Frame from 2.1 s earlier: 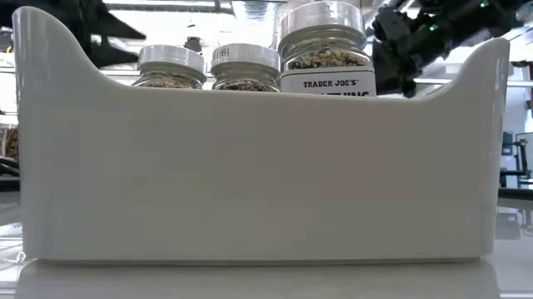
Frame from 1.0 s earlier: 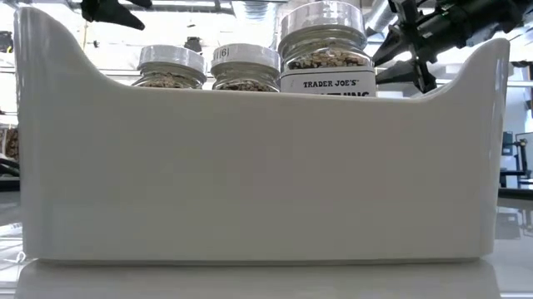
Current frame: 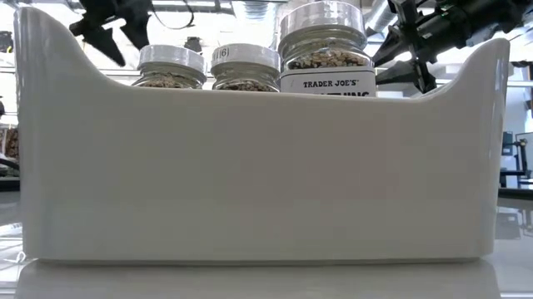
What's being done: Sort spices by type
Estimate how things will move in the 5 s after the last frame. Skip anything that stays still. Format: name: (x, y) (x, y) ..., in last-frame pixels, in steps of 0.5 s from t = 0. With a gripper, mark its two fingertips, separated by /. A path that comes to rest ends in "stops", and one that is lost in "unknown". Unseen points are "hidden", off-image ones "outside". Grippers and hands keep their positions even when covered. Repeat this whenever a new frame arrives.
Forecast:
left gripper: (123, 65)/(146, 53) (131, 88)/(150, 80) (143, 115)/(171, 111) (142, 128)/(174, 125) (141, 141)/(176, 138) (141, 152)/(178, 151) (145, 157)/(176, 156) (149, 146)/(178, 144) (149, 114)/(182, 110) (147, 76)/(186, 70) (145, 47)/(189, 38)
right gripper: (366, 68)/(367, 82) (366, 68)/(367, 82) (366, 68)/(367, 82) (366, 68)/(367, 82) (366, 68)/(367, 82) (366, 68)/(367, 82) (366, 67)/(368, 82) (366, 67)/(368, 82) (367, 75)/(370, 88) (369, 88)/(374, 98) (372, 99)/(379, 107)

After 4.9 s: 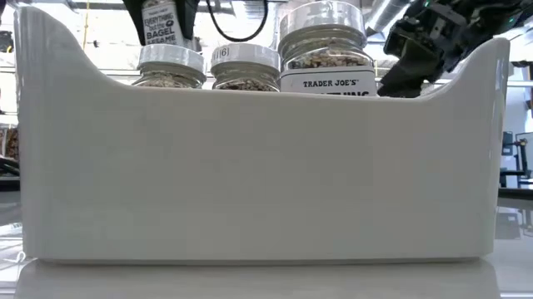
Trader Joe's bagel seasoning jar: (163, 28) hidden hidden (167, 4) (161, 37) (171, 66) (185, 91) (200, 116) (198, 122) (195, 123) (194, 123)
Trader Joe's bagel seasoning jar: (328, 124) (328, 124) (328, 124) (328, 124) (328, 124) (331, 123) (336, 123) stops
left gripper: (145, 47)/(189, 38) outside outside outside (102, 87)/(228, 85) (115, 97)/(238, 96) (132, 110)/(251, 111) (148, 122)/(263, 126) (142, 112)/(260, 103) (136, 104)/(257, 86) outside
right gripper: (370, 99)/(377, 106) (380, 101)/(388, 110) (388, 103)/(397, 112) stops

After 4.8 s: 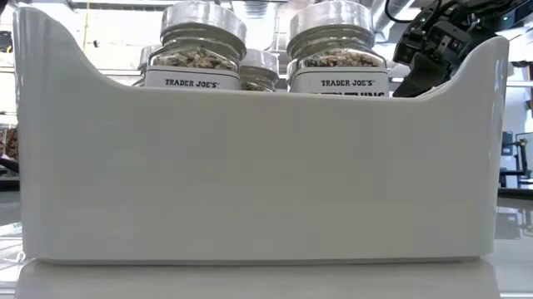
left gripper: outside (261, 48)/(281, 37) (253, 54)/(274, 44) (239, 65)/(262, 56) (225, 75)/(250, 68) (203, 91)/(228, 82) (182, 107)/(206, 96) (168, 118)/(193, 106) (165, 122)/(193, 111) (160, 127)/(192, 117) (146, 140)/(184, 135)
right gripper: (386, 103)/(396, 112) (382, 105)/(391, 114) (376, 105)/(386, 114) (371, 103)/(381, 113) (365, 101)/(375, 112) (364, 100)/(375, 112) (364, 98)/(375, 113) stops

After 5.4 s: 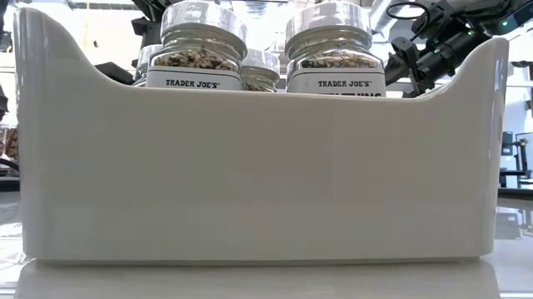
left gripper: (148, 162)/(182, 158) (154, 148)/(181, 145) (159, 106)/(188, 102) (204, 66)/(235, 62) (250, 77)/(290, 74) (244, 129)/(288, 127) (242, 163)/(287, 160) (241, 170)/(288, 168) (234, 163)/(288, 161) (227, 156)/(288, 154) (226, 144)/(292, 142)
right gripper: (363, 96)/(375, 112) (363, 97)/(375, 114) (363, 100)/(375, 117) (366, 105)/(378, 121) (375, 116)/(386, 130) stops

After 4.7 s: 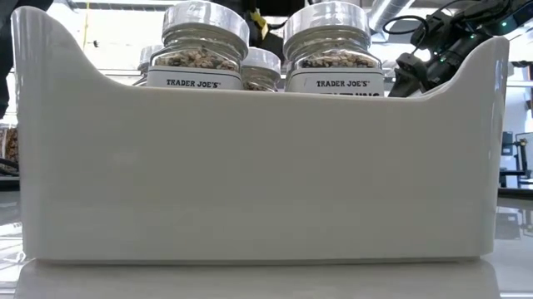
left gripper: (225, 154)/(288, 151) (226, 137)/(294, 135) (228, 121)/(299, 119) (223, 106)/(294, 103) (192, 95)/(245, 89) (160, 84)/(196, 75) (148, 89)/(172, 78) (162, 118)/(185, 106) (160, 120)/(183, 108) stops
right gripper: (375, 116)/(386, 130) (375, 116)/(386, 130) (375, 116)/(386, 130) (373, 115)/(385, 128) (366, 106)/(378, 120) (358, 97)/(371, 111) (335, 96)/(352, 109) (287, 108)/(312, 115) (292, 140)/(316, 144) (302, 120)/(324, 123) (312, 83)/(335, 85)

